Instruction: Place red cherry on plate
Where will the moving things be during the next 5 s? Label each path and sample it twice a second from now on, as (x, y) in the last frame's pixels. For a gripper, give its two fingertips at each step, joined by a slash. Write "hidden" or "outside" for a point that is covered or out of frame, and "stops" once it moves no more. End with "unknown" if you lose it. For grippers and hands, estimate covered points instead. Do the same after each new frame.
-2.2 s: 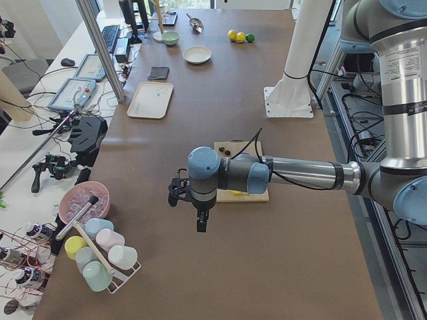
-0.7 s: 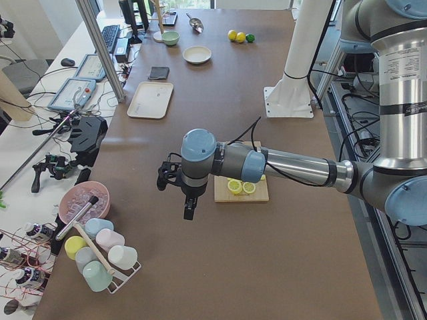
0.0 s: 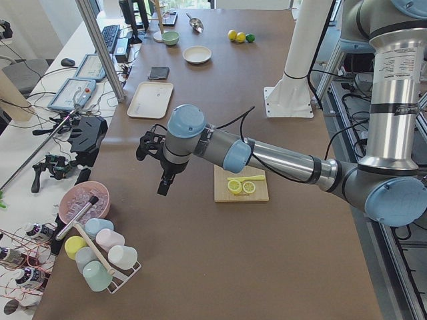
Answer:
cream round plate: (197, 55) (197, 55) (197, 55) (197, 55) (198, 56) (198, 68) (199, 80) (206, 100) (204, 104) stops
robot's left gripper: (163, 192)/(173, 170) (165, 190)/(176, 169) (169, 192)/(180, 172) (170, 193)/(181, 172) (171, 194)/(182, 173) (171, 193)/(183, 173) (171, 192)/(183, 172) (171, 193)/(183, 173) (172, 193)/(183, 173) (180, 176)/(188, 156) (197, 155)/(202, 138)
robot's right gripper: (209, 4)/(208, 1) (203, 24)/(204, 20) (199, 43)/(201, 39) (202, 52)/(203, 49) (203, 51)/(203, 51) (200, 51)/(200, 51) (205, 73)/(206, 73) (213, 91)/(213, 91) (208, 92)/(209, 91) (196, 68)/(200, 64) (190, 35)/(192, 29)

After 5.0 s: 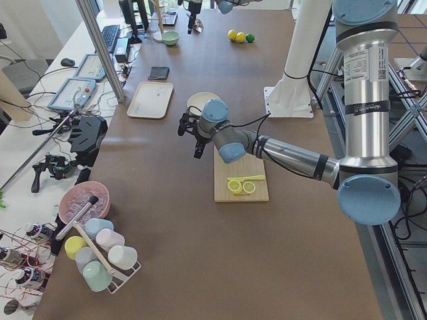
pair of dark red cherries: hidden (224, 151) (225, 150) (225, 149) (225, 146) (222, 135) (212, 116) (204, 102) (204, 108) (204, 111) (204, 111)
robot's left gripper: (197, 155)/(202, 137) (213, 148)/(217, 134) (220, 147)/(222, 139) (222, 150)/(223, 143) (223, 146)/(223, 145) (220, 133)/(221, 133) (211, 109)/(211, 109) (203, 99)/(203, 99) (202, 100)/(203, 90) (189, 103)/(191, 90) (161, 134)/(169, 119)
robot's right gripper: (190, 34)/(192, 29) (194, 15)/(194, 10) (198, 9)/(197, 3) (198, 9)/(197, 3) (199, 9)/(197, 3) (200, 9)/(199, 3) (207, 10)/(206, 3) (212, 11)/(212, 4) (215, 12)/(215, 7) stops

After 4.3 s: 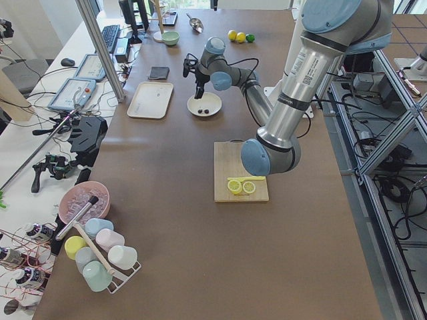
robot's left gripper: (196, 100)/(197, 86) (170, 117)/(176, 103) (158, 183)/(171, 163) (183, 232)/(192, 208) (199, 248)/(204, 222) (205, 251)/(209, 225) (207, 254)/(210, 228) (206, 253)/(210, 227) stops

